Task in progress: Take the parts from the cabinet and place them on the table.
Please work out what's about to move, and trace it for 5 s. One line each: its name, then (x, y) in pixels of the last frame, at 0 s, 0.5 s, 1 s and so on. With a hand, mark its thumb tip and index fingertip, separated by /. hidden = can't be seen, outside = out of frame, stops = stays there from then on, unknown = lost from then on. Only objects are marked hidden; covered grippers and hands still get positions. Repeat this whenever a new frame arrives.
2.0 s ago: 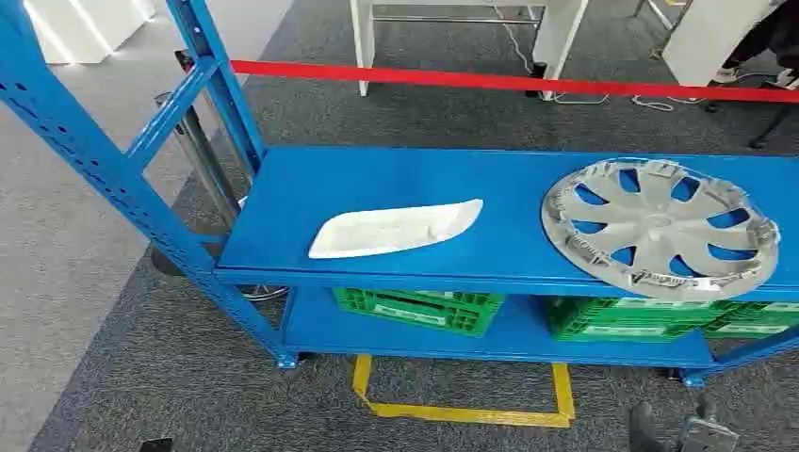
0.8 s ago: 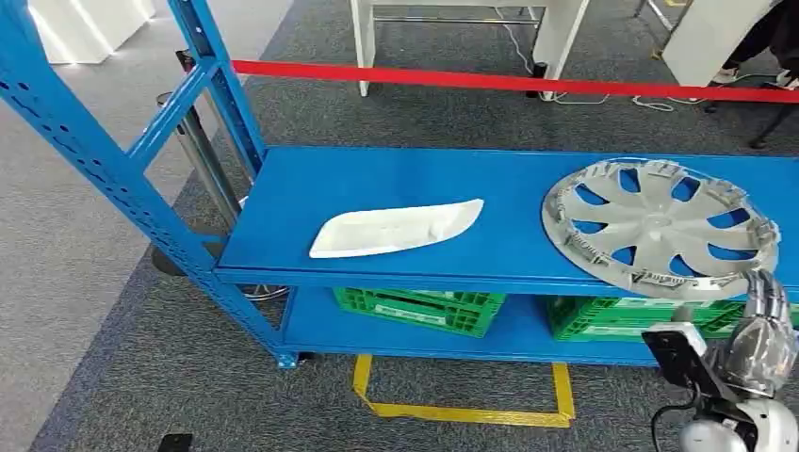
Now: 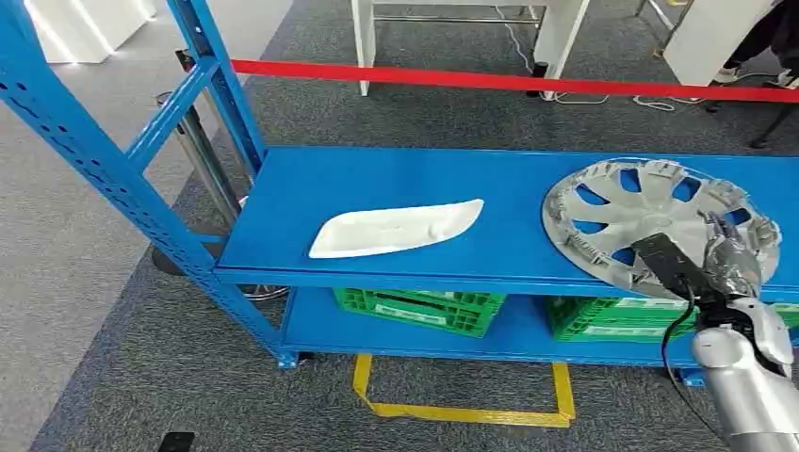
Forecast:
right robot hand: (668, 256)/(705, 215) (630, 262)/(637, 215) (611, 264)/(613, 216) (595, 267)/(598, 218) (576, 287)/(575, 234) (579, 333)/(575, 280) (595, 363)/(596, 308) (617, 388)/(627, 330) (662, 391)/(687, 331) (689, 393)/(723, 332) outside

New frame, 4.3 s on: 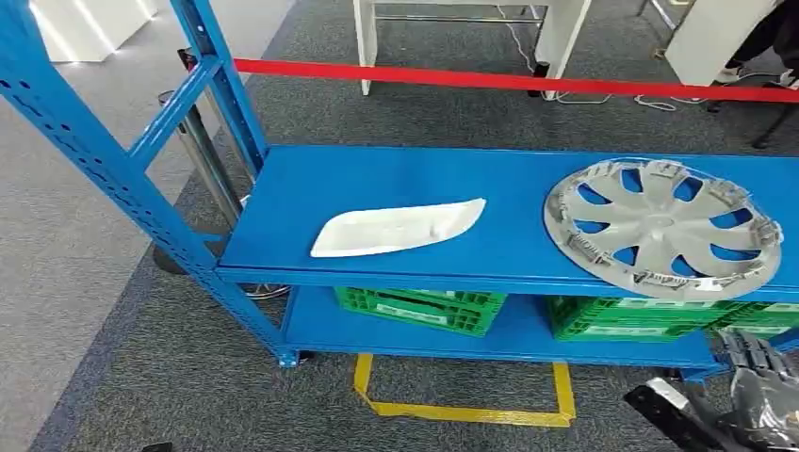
gray round hubcap: (662, 228) (662, 228) (662, 228) (662, 228) (652, 224) (641, 220) (634, 217) stops
right robot hand: (689, 393)/(723, 332) outside outside outside outside outside (690, 291)/(681, 254) (681, 299)/(662, 259) (701, 302)/(681, 257) (735, 296)/(720, 253) (737, 290)/(728, 251)

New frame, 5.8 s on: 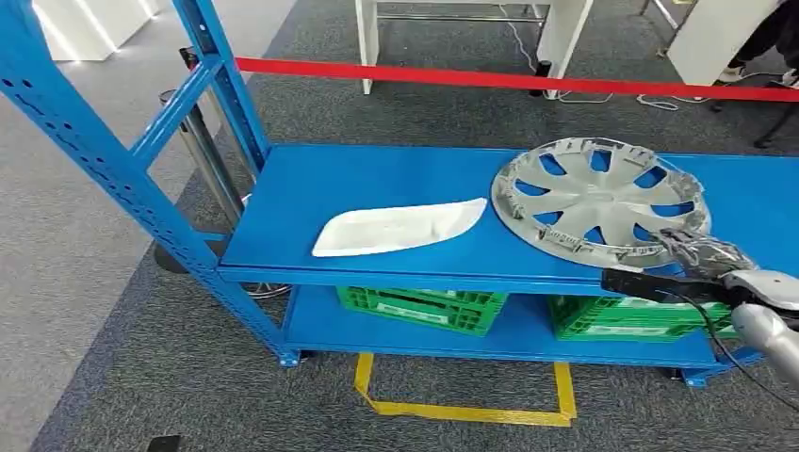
gray round hubcap: (601, 204) (601, 204) (601, 204) (595, 212) (590, 221) (593, 228) (599, 228) (600, 235) (623, 251) (610, 266) (572, 277)
right robot hand: (663, 273)/(653, 234) (675, 270)/(659, 236) (680, 267)/(667, 234) (654, 274)/(642, 243) (628, 281)/(618, 253) (610, 287)/(604, 264) (599, 286)/(600, 263) (580, 298)/(592, 275) (564, 334)/(591, 313) (547, 354)/(578, 331) (538, 364)/(571, 332)

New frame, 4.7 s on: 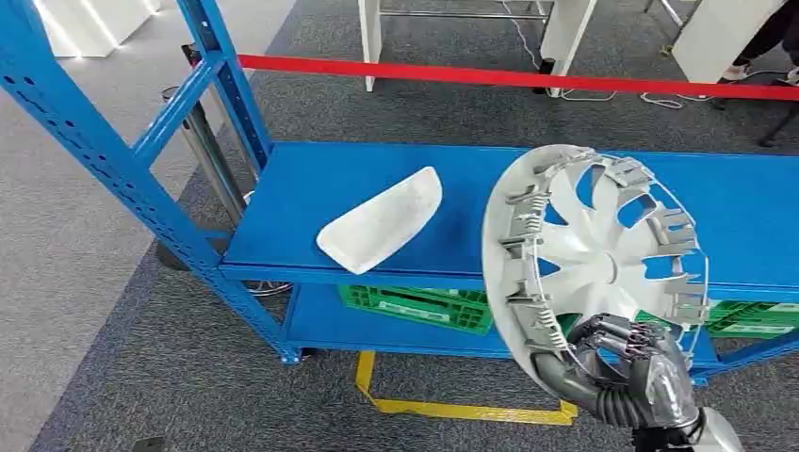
gray round hubcap: (594, 272) (558, 279) (544, 279) (530, 281) (502, 294) (493, 291) (485, 290) stops
white curved plastic cover: (381, 221) (387, 221) (386, 209) (390, 192) (422, 165) (487, 146) (566, 140) (646, 134) (723, 132) (786, 150) hidden
right robot hand: (539, 360)/(569, 336) (537, 367)/(572, 330) (529, 371)/(563, 332) (518, 376)/(549, 337) (505, 385)/(532, 341) (495, 381)/(521, 335) (492, 378)/(516, 333) stops

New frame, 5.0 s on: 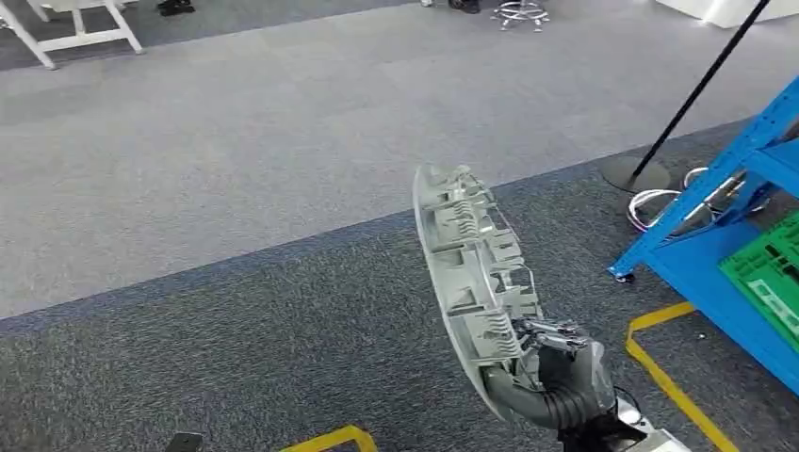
gray round hubcap: (479, 291) (487, 286) (473, 292) (486, 294) (498, 295) (502, 298) (495, 300) (461, 297) (424, 292) (412, 285) (408, 272)
right robot hand: (491, 373)/(516, 327) (489, 367)/(518, 325) (486, 373)/(511, 328) (503, 375)/(529, 330) (517, 378)/(544, 332) (517, 380)/(544, 335) (504, 383)/(529, 338) (466, 389)/(488, 339) (427, 389)/(449, 340) (412, 382)/(431, 334) (411, 371)/(432, 321)

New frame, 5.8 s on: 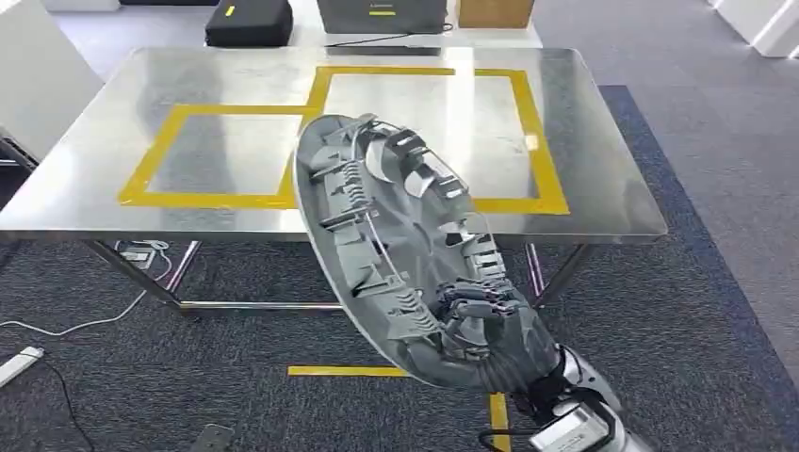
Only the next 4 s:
gray round hubcap: (402, 250) (418, 248) (434, 246) (449, 243) (464, 259) (481, 270) (501, 267) stops
right robot hand: (411, 353)/(433, 302) (419, 345)/(445, 298) (427, 338)/(457, 294) (436, 330)/(469, 290) (443, 332)/(456, 296) (455, 334)/(450, 299) (481, 336)/(467, 291) (503, 357)/(467, 288) (526, 385)/(490, 311)

